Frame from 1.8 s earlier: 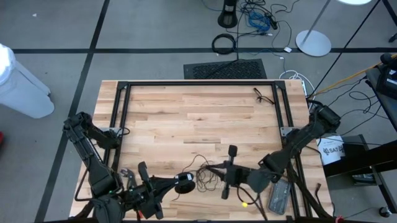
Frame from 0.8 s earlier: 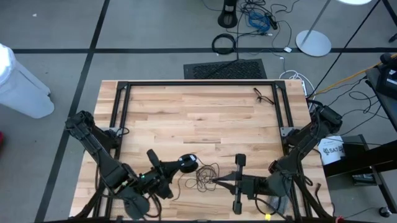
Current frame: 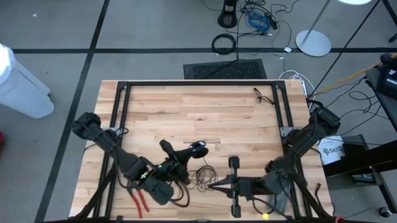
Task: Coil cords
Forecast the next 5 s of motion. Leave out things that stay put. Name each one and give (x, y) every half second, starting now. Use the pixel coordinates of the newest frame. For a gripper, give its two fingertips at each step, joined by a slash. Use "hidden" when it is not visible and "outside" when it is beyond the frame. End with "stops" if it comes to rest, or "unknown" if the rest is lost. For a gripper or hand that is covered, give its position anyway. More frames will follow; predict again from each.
black cord spool: (198, 149) (202, 153) (206, 157) (206, 158) (206, 150) (208, 152) (208, 152) (208, 153) (202, 149) (194, 147) (189, 149)
robot's left gripper: (194, 148)/(194, 148) (198, 148)/(198, 148) (201, 155)/(201, 155) (201, 155)/(201, 155) (201, 148)/(201, 148) (203, 149)/(203, 149) (208, 157)/(208, 157) (205, 152)/(205, 152) (200, 146)/(201, 146) (191, 150)/(191, 150) (185, 150)/(185, 150)
robot's right gripper: (208, 186)/(208, 186) (198, 182)/(198, 182) (194, 178)/(194, 178) (197, 176)/(197, 176) (198, 177)/(198, 177) (198, 177)/(198, 177) (197, 175)/(197, 175) (199, 177)/(199, 177) (200, 178)/(200, 178) (200, 179)/(200, 175) (198, 171)/(199, 168)

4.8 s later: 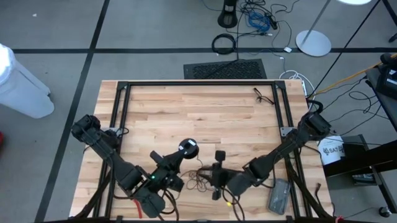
black cord spool: (189, 149) (189, 149) (189, 149) (189, 149) (190, 150) (191, 148) (200, 146) (205, 152) (209, 157) (204, 160) (194, 159)
robot's left gripper: (185, 150)/(186, 150) (185, 150)/(185, 150) (186, 150)/(186, 150) (187, 151)/(187, 151) (187, 151)/(187, 151) (188, 149)/(188, 149) (197, 146)/(197, 146) (202, 152)/(202, 152) (205, 155)/(205, 155) (199, 159)/(199, 159) (186, 157)/(186, 157)
robot's right gripper: (199, 173)/(199, 170) (203, 166)/(204, 162) (204, 167)/(205, 163) (198, 167)/(200, 159) (199, 163)/(199, 161) (200, 164)/(200, 164) (199, 164)/(199, 164) (199, 160)/(199, 160) (198, 159)/(198, 159) (202, 159)/(202, 159) (203, 170)/(204, 167)

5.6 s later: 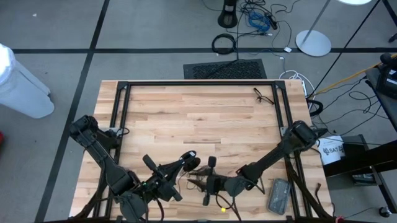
black cord spool: (190, 161) (190, 163) (191, 163) (191, 163) (191, 166) (191, 172) (195, 179) (193, 177) (197, 167) (201, 160) (203, 158)
robot's left gripper: (184, 161)/(184, 161) (185, 162)/(185, 162) (185, 162)/(185, 162) (185, 162)/(185, 163) (186, 163)/(186, 163) (188, 173)/(188, 173) (190, 177)/(190, 177) (189, 175)/(189, 175) (193, 166)/(193, 166) (197, 158)/(197, 158) (198, 156)/(198, 156)
robot's right gripper: (188, 178)/(188, 173) (185, 176)/(186, 172) (183, 176)/(184, 172) (184, 174)/(185, 170) (185, 171)/(185, 171) (198, 162)/(198, 162) (210, 162)/(210, 162) (214, 169)/(214, 169) (211, 179)/(211, 179) (204, 182)/(204, 182) (199, 176)/(199, 176)

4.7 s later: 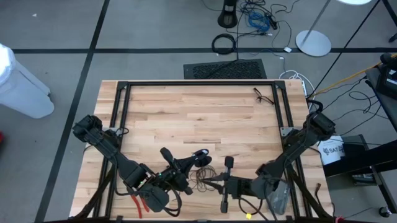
black cord spool: (202, 159) (205, 158) (207, 161) (203, 167) (198, 173) (191, 172) (188, 171) stops
robot's left gripper: (197, 156)/(197, 156) (199, 156)/(199, 156) (200, 158)/(201, 158) (199, 167)/(199, 167) (193, 170)/(193, 170) (189, 170)/(189, 170) (182, 166)/(182, 166) stops
robot's right gripper: (202, 180)/(202, 180) (200, 173)/(200, 173) (196, 171)/(196, 171) (198, 166)/(198, 166) (200, 167)/(201, 165) (197, 172)/(198, 169) (196, 172)/(196, 168) (189, 175)/(189, 172) (189, 174)/(189, 171) stops

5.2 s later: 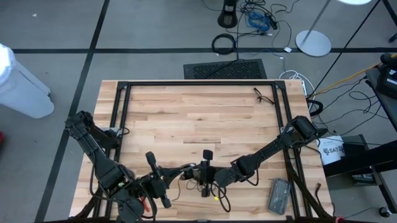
black cord spool: (188, 172) (188, 172) (188, 172) (188, 173) (187, 177) (187, 175) (190, 164) (188, 158) (189, 156) (195, 156) (202, 157)
robot's left gripper: (183, 169)/(183, 169) (183, 169)/(183, 169) (183, 168)/(183, 169) (183, 168)/(183, 169) (184, 174)/(184, 174) (183, 171)/(183, 171) (187, 160)/(187, 160) (185, 156)/(185, 156) (183, 153)/(183, 153) (191, 153)/(191, 153) (198, 156)/(198, 156)
robot's right gripper: (188, 174)/(188, 168) (189, 174)/(189, 172) (191, 176)/(191, 175) (192, 176)/(192, 176) (203, 166)/(203, 166) (209, 169)/(209, 169) (208, 182)/(208, 182) (208, 182)/(208, 182) (207, 182)/(207, 182) (201, 186)/(201, 186) (199, 181)/(199, 181)

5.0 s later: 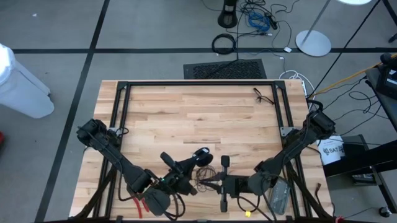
black cord spool: (202, 157) (206, 161) (209, 165) (204, 171) (196, 174) (184, 177) (184, 179) (187, 181) (191, 184) stops
robot's left gripper: (198, 156)/(198, 156) (202, 160)/(202, 160) (203, 164)/(203, 164) (199, 169)/(199, 169) (188, 175)/(188, 175) (173, 175)/(173, 175) (175, 178)/(175, 178) (184, 184)/(185, 184) stops
robot's right gripper: (199, 181)/(199, 181) (196, 176)/(196, 176) (196, 173)/(196, 173) (197, 172)/(197, 172) (197, 171)/(198, 168) (197, 174)/(197, 171) (198, 181)/(198, 178) (199, 185)/(198, 181) (199, 187)/(199, 183) (198, 181)/(198, 181) (200, 175)/(200, 175)

